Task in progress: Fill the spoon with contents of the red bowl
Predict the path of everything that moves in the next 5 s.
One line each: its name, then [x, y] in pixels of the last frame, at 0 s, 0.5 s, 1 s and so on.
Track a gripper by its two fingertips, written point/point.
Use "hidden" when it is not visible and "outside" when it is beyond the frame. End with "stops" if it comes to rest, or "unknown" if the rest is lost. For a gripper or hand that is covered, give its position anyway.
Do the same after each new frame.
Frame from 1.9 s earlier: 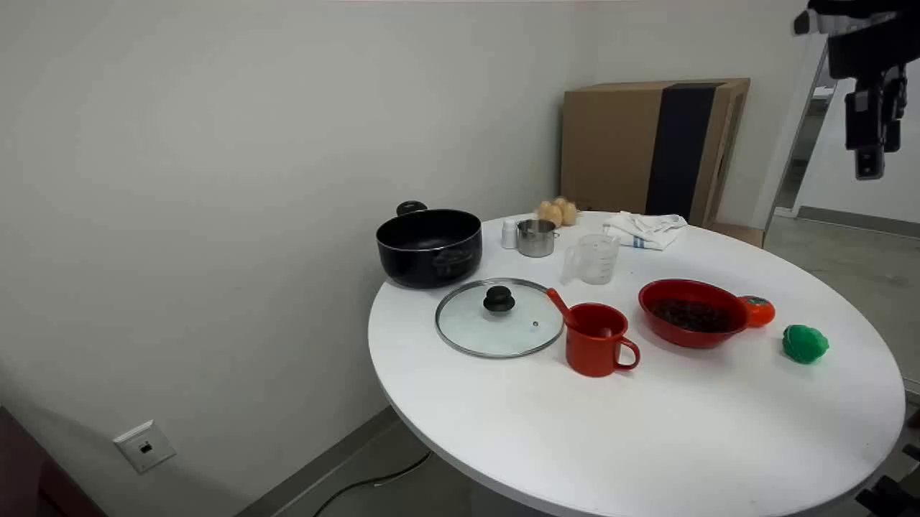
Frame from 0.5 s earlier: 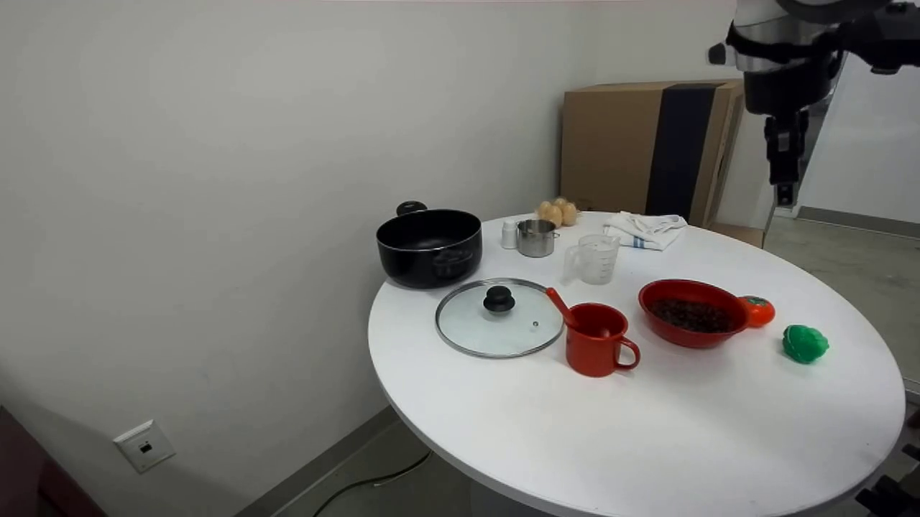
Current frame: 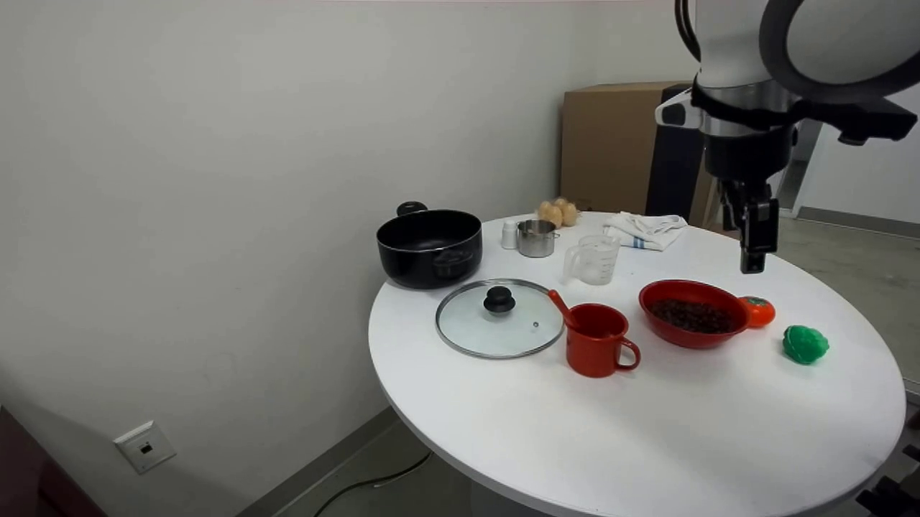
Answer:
gripper: [730, 229]/[749, 270] [674, 245]/[709, 293] [692, 238]/[723, 284] [644, 211]/[663, 249] [604, 265]/[626, 304] [565, 277]/[588, 318] [546, 270]/[568, 311] [544, 279]/[566, 319] [546, 299]/[555, 316] [551, 299]/[556, 308] [554, 278]/[571, 306]

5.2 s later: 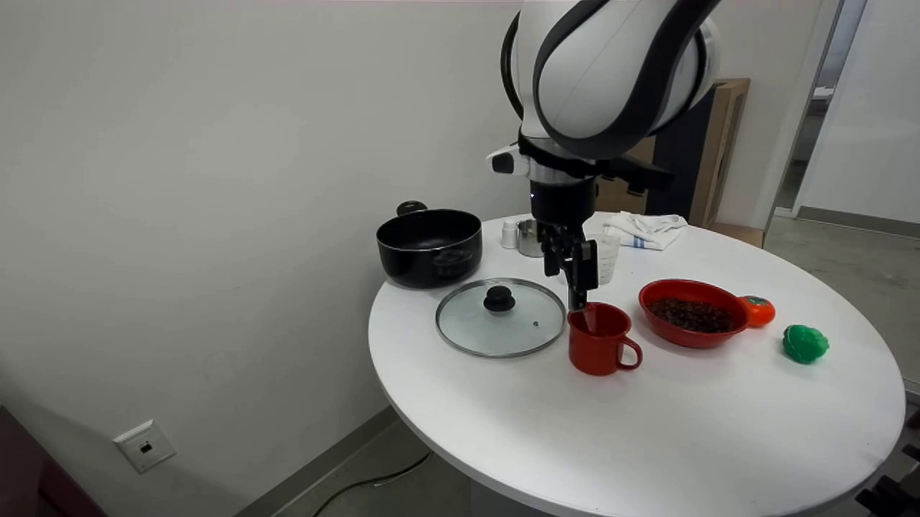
gripper: [552, 277]/[576, 310] [558, 313]/[609, 341] [579, 300]/[646, 317] [585, 286]/[653, 299] [575, 297]/[643, 310] [564, 309]/[630, 323] [571, 326]/[607, 334] [562, 313]/[608, 324] [569, 309]/[598, 316] [574, 312]/[594, 316] [563, 310]/[602, 318]

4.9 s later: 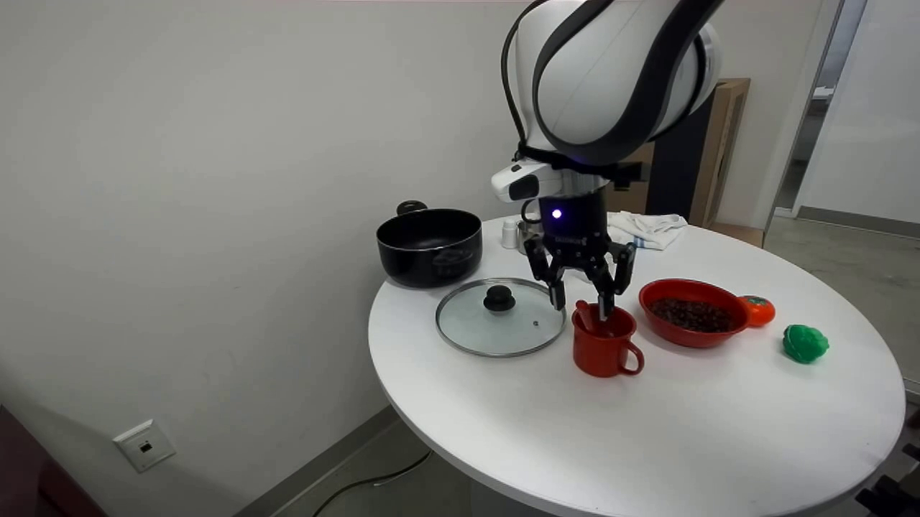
red-handled spoon: [591, 329] [589, 330] [574, 318] [546, 242] [579, 220] [615, 245] [632, 266] [637, 282] [653, 295] [681, 302] [699, 309]
red mug: [605, 342] [605, 342] [599, 346] [582, 345] stops
red bowl of dark beans: [693, 313] [693, 313] [693, 313] [693, 313] [693, 313] [693, 313] [690, 314] [684, 315] [684, 315] [700, 313] [724, 309]
toy tomato: [752, 312] [752, 312] [752, 312] [752, 312] [752, 312] [752, 312] [752, 312] [752, 312] [752, 312] [756, 311] [770, 309]
gripper: [562, 309]/[604, 318] [573, 317]/[586, 321] [555, 302]/[568, 307] [531, 211]/[540, 217] [572, 183]/[580, 188] [606, 219]/[613, 224] [625, 231]/[631, 235] [627, 248]/[633, 252] [632, 265]/[639, 269] [663, 285]/[672, 290] [675, 296]/[686, 302]

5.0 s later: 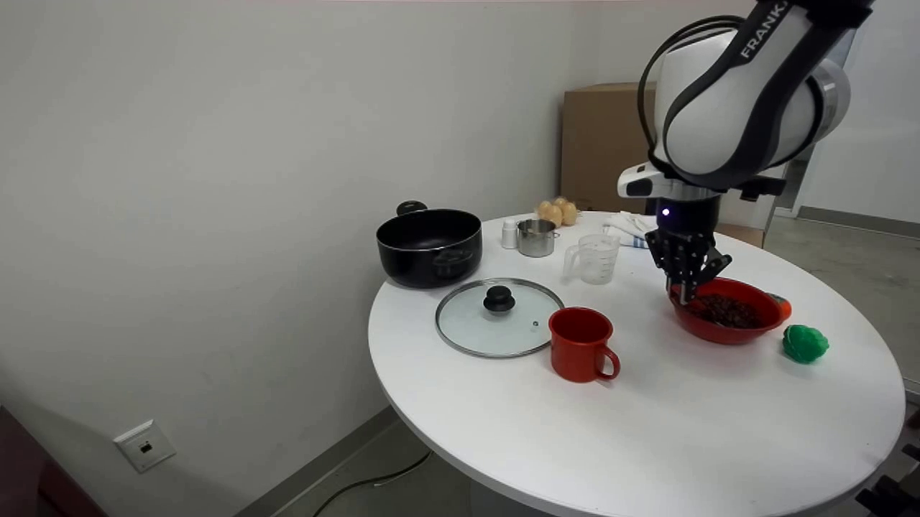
red-handled spoon: [699, 309] [696, 307] [694, 304] [699, 306] [709, 311] [711, 304] [710, 288] [705, 261] [703, 245] stops
gripper: [675, 296]/[686, 302] [671, 295]/[682, 300] [664, 294]/[674, 299] [670, 297]/[681, 303] [687, 313]/[700, 318] [685, 308]/[698, 313] [680, 292]/[693, 297] [675, 262]/[688, 266] [663, 229]/[675, 234] [663, 221]/[674, 226] [667, 231]/[679, 236]

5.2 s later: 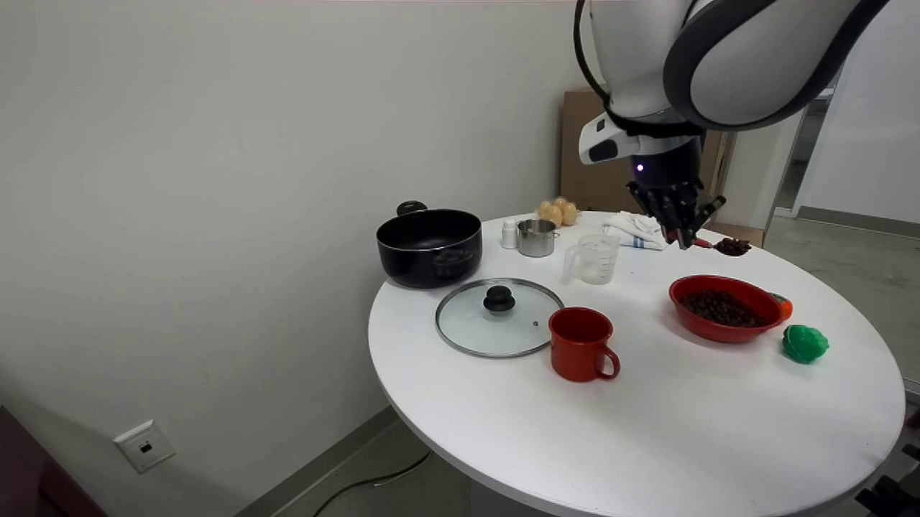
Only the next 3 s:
red-handled spoon: [709, 244] [700, 266] [691, 287] [677, 298] [669, 299] stops
gripper: [673, 240]/[684, 244] [675, 268]/[686, 273] [657, 277]/[667, 282] [643, 295]/[652, 300] [635, 283]/[643, 288] [642, 281]/[666, 299] [643, 248]/[669, 274]

